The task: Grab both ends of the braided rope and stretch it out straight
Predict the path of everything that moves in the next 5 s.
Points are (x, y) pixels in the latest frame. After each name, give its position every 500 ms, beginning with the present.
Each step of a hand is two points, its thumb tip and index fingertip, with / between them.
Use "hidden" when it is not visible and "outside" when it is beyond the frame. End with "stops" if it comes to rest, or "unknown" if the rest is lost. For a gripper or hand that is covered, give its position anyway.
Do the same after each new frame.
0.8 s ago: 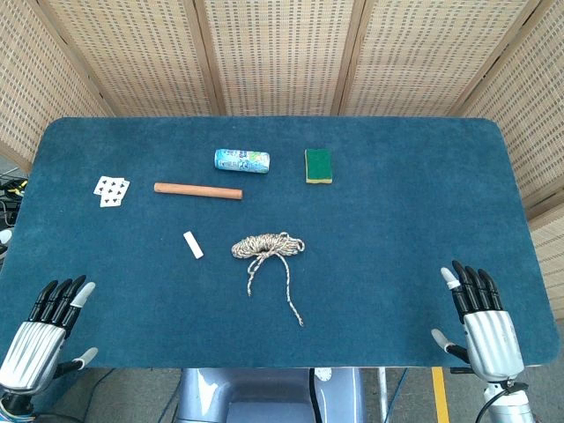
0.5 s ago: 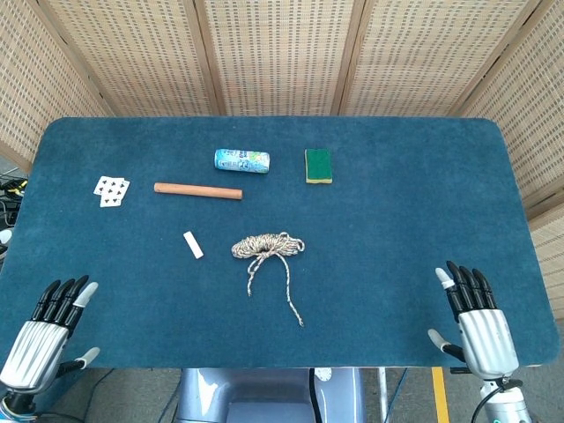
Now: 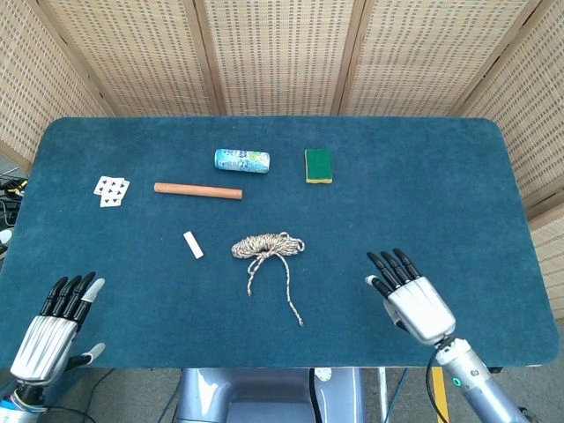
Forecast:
left robot hand: (103, 345)/(102, 280) (109, 345)/(112, 280) (110, 345)/(113, 280) (111, 345)/(114, 280) (112, 346)/(116, 281) (112, 347)/(118, 283) (112, 348)/(118, 284) (112, 348)/(117, 284) (112, 348)/(117, 284) (111, 347)/(117, 283) (120, 341)/(129, 278)
right robot hand: (385, 303)/(368, 279) (321, 317)/(309, 306) (300, 323)/(293, 317) (294, 324)/(288, 320) (305, 315)/(300, 311) (329, 311)/(315, 292) (332, 311)/(319, 287) (323, 308)/(317, 290) (321, 306)/(316, 289) (317, 302)/(313, 291) (316, 296)/(312, 288)

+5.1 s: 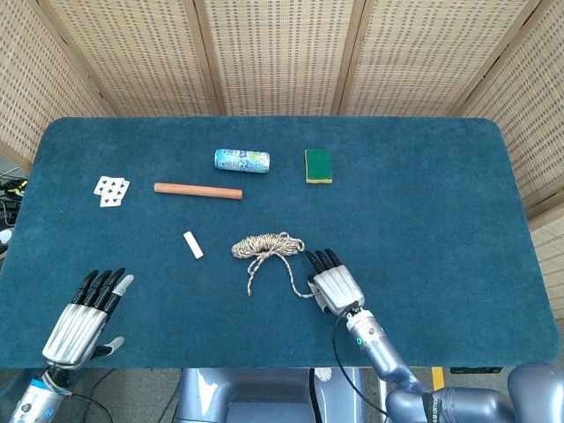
braided rope bundle: (271, 252) (271, 251) (271, 251) (271, 251) (271, 251) (271, 251) (271, 251) (271, 251) (265, 255) (262, 252) (261, 256)
left robot hand: (123, 339)/(132, 277) (187, 300)/(210, 270) (237, 292)/(249, 275) (253, 289)/(262, 281) (257, 290)/(264, 285) (261, 293)/(267, 288) (262, 292)/(266, 288) (258, 289)/(263, 286) (217, 267)/(221, 263) (153, 247)/(157, 241) (147, 253)/(153, 238)
right robot hand: (316, 295)/(312, 287) (322, 286)/(317, 278) (323, 284)/(319, 276) (323, 282)/(319, 275) (325, 283)/(321, 276) (326, 283)/(322, 276) (326, 283)/(322, 276) (325, 282)/(321, 275) (340, 266)/(336, 257) (382, 249)/(379, 240) (391, 255)/(387, 236)

